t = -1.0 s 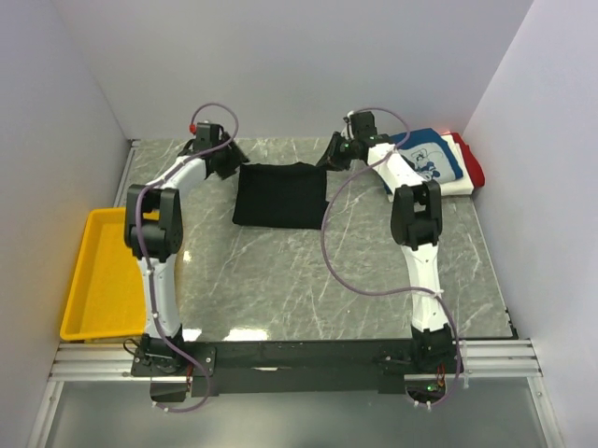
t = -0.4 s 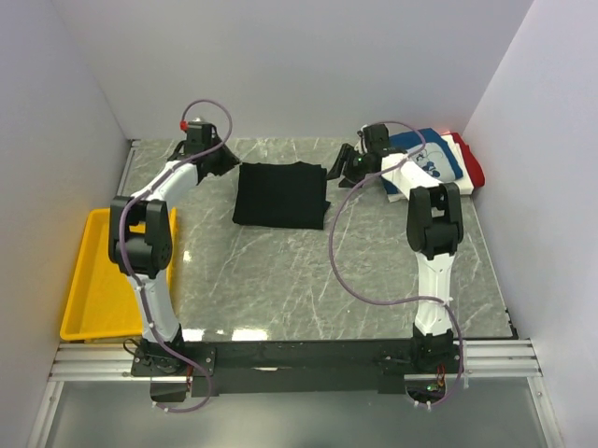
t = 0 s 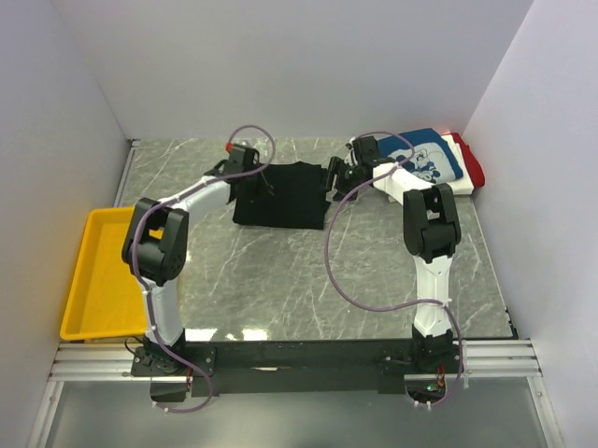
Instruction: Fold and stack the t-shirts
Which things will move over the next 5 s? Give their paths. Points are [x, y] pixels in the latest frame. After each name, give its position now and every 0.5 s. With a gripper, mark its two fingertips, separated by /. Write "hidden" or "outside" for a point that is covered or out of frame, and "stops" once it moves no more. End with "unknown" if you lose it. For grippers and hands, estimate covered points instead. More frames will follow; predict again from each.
black t-shirt: [280, 195] [280, 195] [280, 195] [288, 194] [329, 185] [357, 174] [380, 160] [392, 151] [402, 147] [409, 160] [411, 164]
robot's left gripper: [272, 193]/[272, 193] [291, 217]/[291, 217] [291, 216]/[291, 216] [260, 202]/[260, 202] [241, 227]/[241, 227] [236, 229]/[236, 229] [236, 231]/[236, 231] [237, 232]/[237, 232] [238, 233]/[238, 233] stops
robot's right gripper: [318, 193]/[332, 199] [313, 199]/[328, 204] [314, 202]/[315, 203] [323, 200]/[323, 200] [361, 177]/[361, 177] [390, 153]/[390, 153] [402, 135]/[402, 135] [414, 124]/[414, 124] [432, 120]/[432, 120] [429, 135]/[455, 132] [407, 142]/[433, 146]

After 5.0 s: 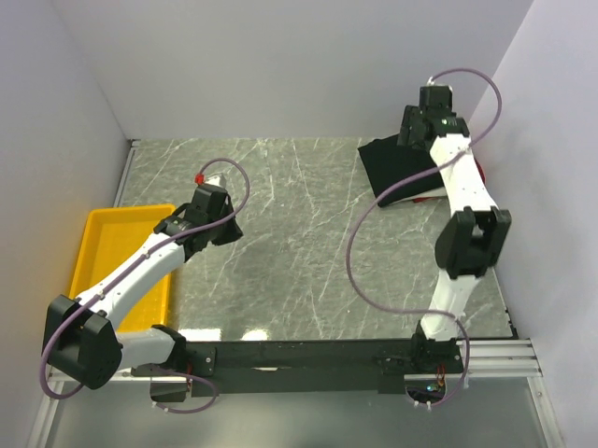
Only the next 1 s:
robot's right gripper: [407, 142]/[433, 146] [341, 196]/[368, 198] [346, 220]/[373, 224]

